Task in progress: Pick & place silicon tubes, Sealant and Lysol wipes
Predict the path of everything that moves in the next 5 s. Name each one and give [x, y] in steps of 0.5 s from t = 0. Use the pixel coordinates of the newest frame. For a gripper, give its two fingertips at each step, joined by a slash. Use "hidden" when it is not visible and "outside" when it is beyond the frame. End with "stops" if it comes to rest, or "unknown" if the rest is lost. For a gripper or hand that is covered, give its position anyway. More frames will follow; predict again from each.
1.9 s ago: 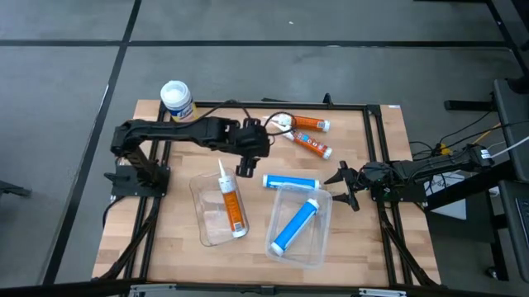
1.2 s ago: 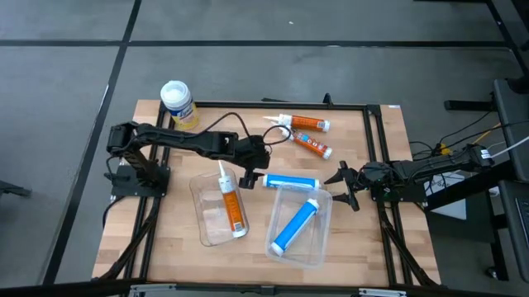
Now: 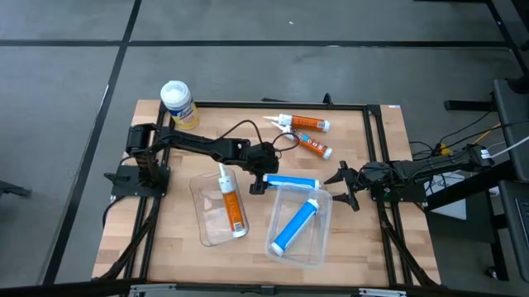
blue silicone tube: [291, 182] [291, 182] [291, 182] [291, 183] [290, 182] [289, 174] [288, 162] [286, 153] [284, 152] [280, 157] [277, 155]
orange sealant tube: [301, 122] [301, 122] [301, 122] [301, 122] [301, 122] [301, 122] [301, 122] [307, 129] [311, 129] [312, 124] [312, 124]
red-orange sealant tube with blue mark: [306, 142] [306, 142] [306, 142] [306, 142] [306, 142] [306, 142] [306, 142] [304, 124] [303, 113] stops
robot's left gripper: [275, 168]/[272, 185] [276, 172]/[274, 189] [277, 176]/[275, 192] [275, 178]/[273, 188] [274, 178]/[272, 188] [273, 171]/[272, 181] [272, 162]/[275, 171] [271, 158]/[275, 166] [273, 151]/[276, 159] [264, 158]/[265, 168] [254, 159]/[255, 170]

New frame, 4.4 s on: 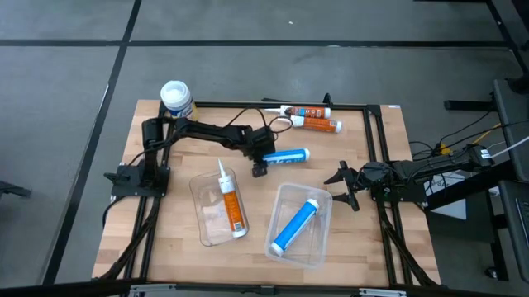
blue silicone tube: [281, 157] [278, 156] [275, 154] [272, 153] [271, 149] [271, 146] [271, 150] [271, 153] [272, 153] [277, 146] [285, 136]
robot's left gripper: [267, 157]/[268, 166] [254, 160]/[254, 170] [256, 155]/[256, 172] [268, 139]/[268, 157] [274, 137]/[274, 154] [272, 143]/[272, 156] [272, 148]/[271, 158] [272, 152]/[272, 161] [272, 151]/[273, 160] [278, 144]/[280, 153] [286, 130]/[289, 140]

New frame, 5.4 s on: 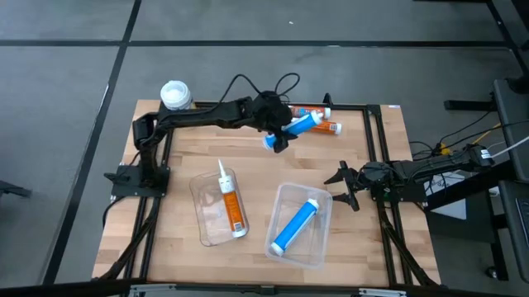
blue silicone tube: [293, 130] [303, 148] [313, 167] [313, 179] [306, 188] [301, 195] [300, 193] [301, 199] [304, 209] [301, 218] [297, 223]
robot's left gripper: [295, 127]/[297, 137] [308, 138]/[308, 148] [319, 162]/[318, 173] [321, 180]/[323, 191] [306, 192]/[312, 203] [300, 190]/[308, 201] [300, 188]/[308, 198] [298, 189]/[306, 200] [309, 202]/[317, 213] [297, 213]/[306, 221] [296, 218]/[305, 226]

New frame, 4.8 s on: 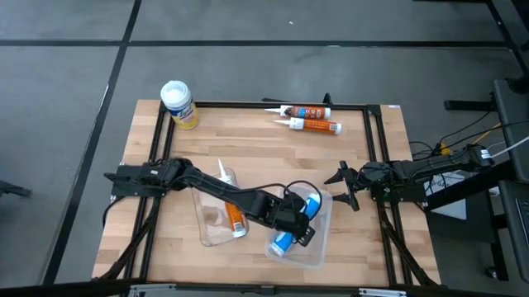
blue silicone tube: [297, 224] [297, 222] [294, 220] [291, 220] [290, 220] [290, 221] [290, 221] [289, 220] [286, 216] [283, 212] [278, 204]
blue silicone tube: [295, 227] [295, 226] [298, 223] [303, 224] [303, 224] [304, 224] [304, 224] [303, 223] [300, 219] [296, 214] [292, 206]
deep translucent plastic container: [298, 225] [298, 224] [297, 220] [297, 220] [298, 220] [298, 220] [298, 220] [298, 219] [294, 215] [290, 211] [286, 202]
robot's left gripper: [296, 219]/[305, 226] [296, 216]/[305, 223] [294, 212]/[306, 222] [294, 212]/[307, 223] [297, 211]/[309, 223] [314, 212]/[324, 226] [322, 223]/[324, 241] [297, 213]/[297, 223] [292, 195]/[292, 195] [288, 189]/[288, 189] [278, 172]/[279, 172]

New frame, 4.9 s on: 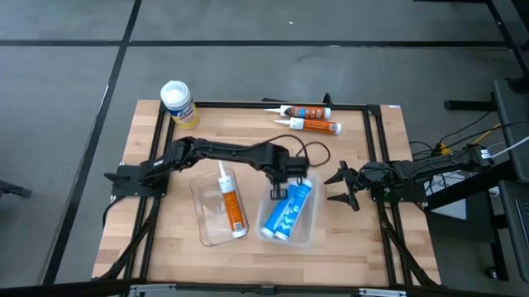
blue silicone tube: [280, 209] [271, 186] [262, 165] [251, 149] [241, 137] stops
blue silicone tube: [293, 210] [284, 188] [274, 167] [262, 149] [252, 136] stops
deep translucent plastic container: [288, 207] [277, 184] [267, 163] [256, 146] [246, 133] [243, 130] stops
robot's left gripper: [281, 177]/[281, 177] [272, 154]/[272, 154] [258, 132]/[258, 132] [241, 117]/[241, 117] [232, 108]/[232, 108] [236, 104]/[236, 104] [269, 112]/[269, 112] [282, 152]/[282, 152] [235, 199]/[235, 199] [210, 212]/[210, 212] [219, 210]/[219, 210]

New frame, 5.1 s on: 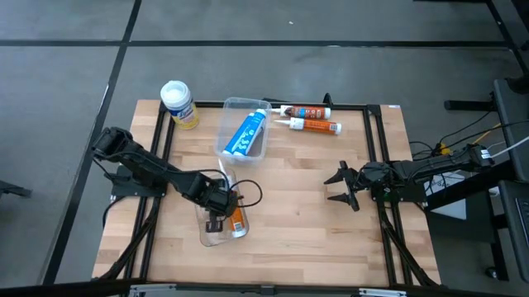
clear plastic tray: [219, 207] [242, 205] [256, 204] [268, 206] [273, 207] stops
orange sealant tube: [231, 204] [253, 195] [263, 189] [274, 194] [279, 196] stops
robot's left gripper: [225, 211]/[225, 211] [248, 214]/[248, 214] [285, 215]/[285, 215] [314, 201]/[314, 201] [310, 189]/[310, 189] [272, 170]/[272, 170] [239, 164]/[239, 165] [223, 162]/[223, 162] [217, 160]/[217, 160] [209, 157]/[209, 157] [210, 170]/[210, 170]

